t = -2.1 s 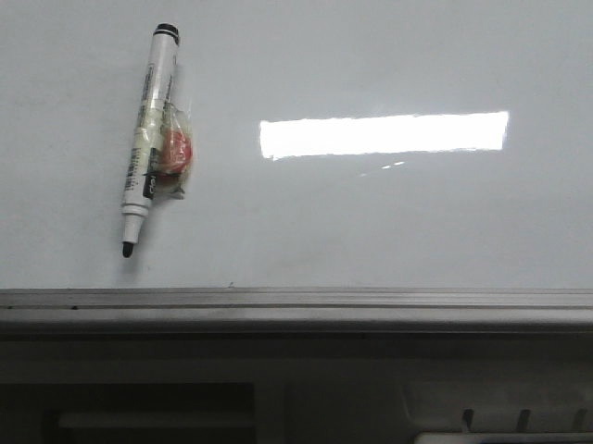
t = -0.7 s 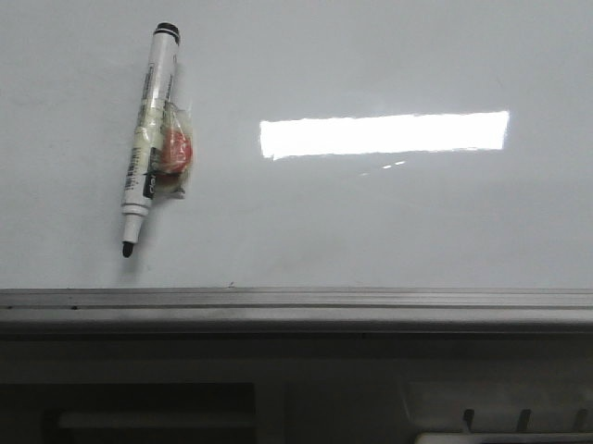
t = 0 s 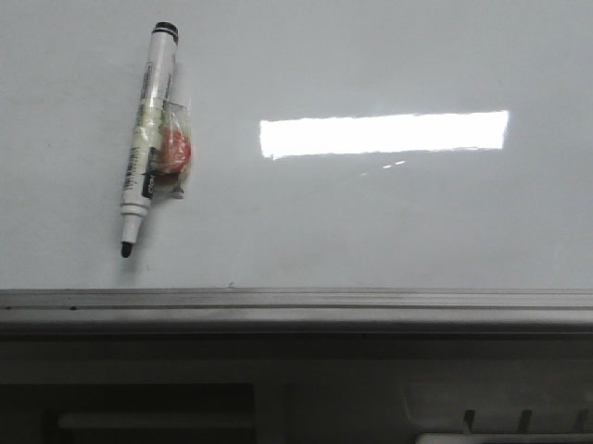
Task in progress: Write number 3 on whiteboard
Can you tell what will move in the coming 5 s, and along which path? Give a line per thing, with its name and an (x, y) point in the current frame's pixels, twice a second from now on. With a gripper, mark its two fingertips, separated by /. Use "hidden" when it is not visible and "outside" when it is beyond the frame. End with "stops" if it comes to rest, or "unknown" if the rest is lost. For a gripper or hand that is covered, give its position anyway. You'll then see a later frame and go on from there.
white marker with taped red magnet: (153, 139) (153, 139) (153, 139) (164, 134) (191, 91) (160, 57) (113, 28) (67, 0) hidden (292, 0) (280, 0)
left black gripper: outside outside (145, 134)/(83, 159) (164, 190)/(131, 191) (185, 159)/(159, 158) (145, 117)/(117, 112) (89, 78)/(58, 67) (33, 39)/(0, 24) outside outside outside

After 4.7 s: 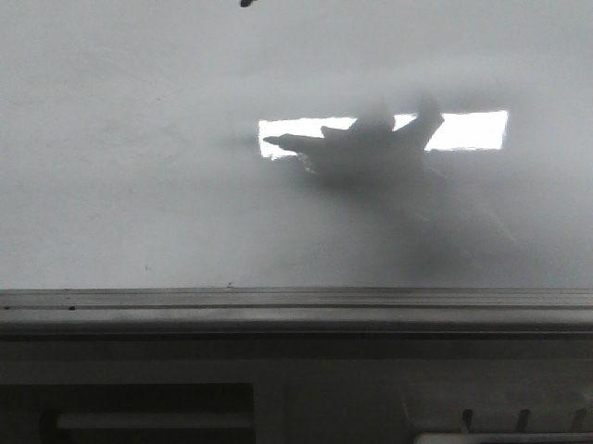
white marker with taped red magnet: (292, 0) (272, 0) (266, 0) (291, 15) (319, 44) (336, 61) (302, 140) (213, 0) hidden hidden hidden
right black gripper: outside outside outside outside (313, 17)/(342, 29) (329, 32)/(359, 45) (290, 106)/(322, 117) outside outside outside outside

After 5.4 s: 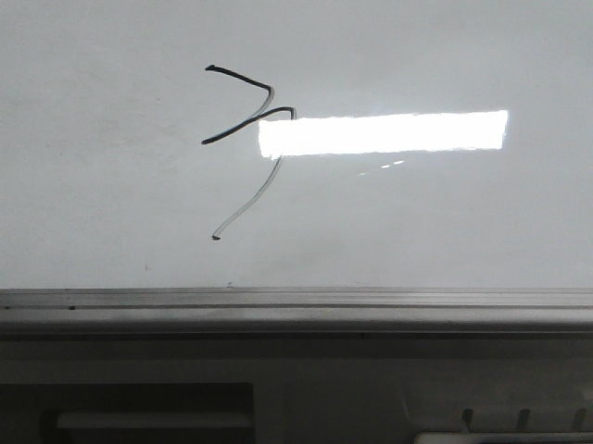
white marker with taped red magnet: hidden hidden hidden hidden hidden (84, 23) (86, 35) (90, 47) (104, 61) (106, 69) (99, 73)
left black gripper: outside outside outside outside outside (95, 88)/(69, 105) (97, 100)/(72, 114) (103, 113)/(78, 126) (128, 132)/(102, 144) outside outside

